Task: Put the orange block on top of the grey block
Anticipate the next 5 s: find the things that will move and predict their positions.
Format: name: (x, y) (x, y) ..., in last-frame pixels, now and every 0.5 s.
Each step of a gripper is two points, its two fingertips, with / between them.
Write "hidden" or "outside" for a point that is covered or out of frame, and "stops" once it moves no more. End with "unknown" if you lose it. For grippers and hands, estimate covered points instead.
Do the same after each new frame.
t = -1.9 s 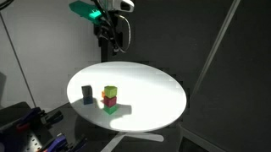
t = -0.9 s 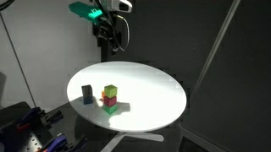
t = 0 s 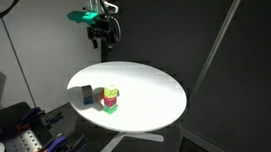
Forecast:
gripper: (109, 52)/(97, 49) (108, 58)/(98, 55) (109, 67)/(99, 64) (111, 74)/(102, 70) (112, 79)/(103, 75) (111, 84)/(103, 80) (110, 86)/(102, 81) (110, 86)/(102, 81) (110, 87)/(102, 82) (112, 87)/(103, 82) (113, 88)/(105, 83)

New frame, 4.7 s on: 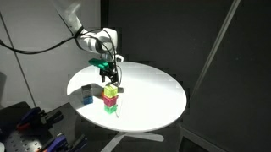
gripper: (112, 87)/(104, 82) (113, 89)/(105, 84) (113, 90)/(105, 85) (113, 90)/(105, 86) (113, 91)/(105, 87) (113, 93)/(105, 89) (113, 94)/(105, 90) (113, 95)/(105, 90) (113, 94)/(105, 90) (113, 94)/(105, 90) (111, 95)/(107, 92)

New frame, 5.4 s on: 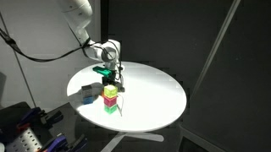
orange block: (107, 93) (107, 91) (108, 89) (108, 85) (107, 82) (105, 79) (100, 77) (93, 78) (89, 80) (87, 81) (86, 80)
gripper: (111, 94)/(106, 91) (111, 92)/(106, 90) (112, 88)/(107, 86) (113, 85)/(108, 83) (111, 81)/(106, 79) (109, 78)/(104, 76) (104, 77)/(98, 75) (98, 77)/(92, 75) (92, 80)/(87, 78) (90, 80)/(86, 78) (89, 80)/(85, 77)

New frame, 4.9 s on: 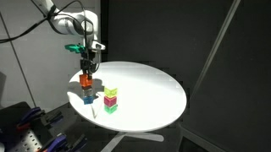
gripper: (89, 80)/(85, 78) (89, 80)/(86, 77) (90, 80)/(86, 78) (91, 81)/(87, 79) (91, 82)/(87, 80) (91, 82)/(87, 80) (91, 82)/(87, 80) (91, 83)/(87, 81) (93, 82)/(86, 79) (93, 80)/(87, 77) (96, 74)/(88, 71)

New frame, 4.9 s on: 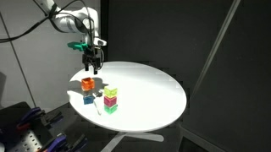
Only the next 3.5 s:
gripper: (95, 75)/(88, 71) (95, 69)/(86, 66) (89, 66)/(79, 62) (86, 60)/(76, 57) (85, 56)/(76, 52) (82, 55)/(73, 52) (81, 57)/(72, 53) (81, 57)/(72, 53)

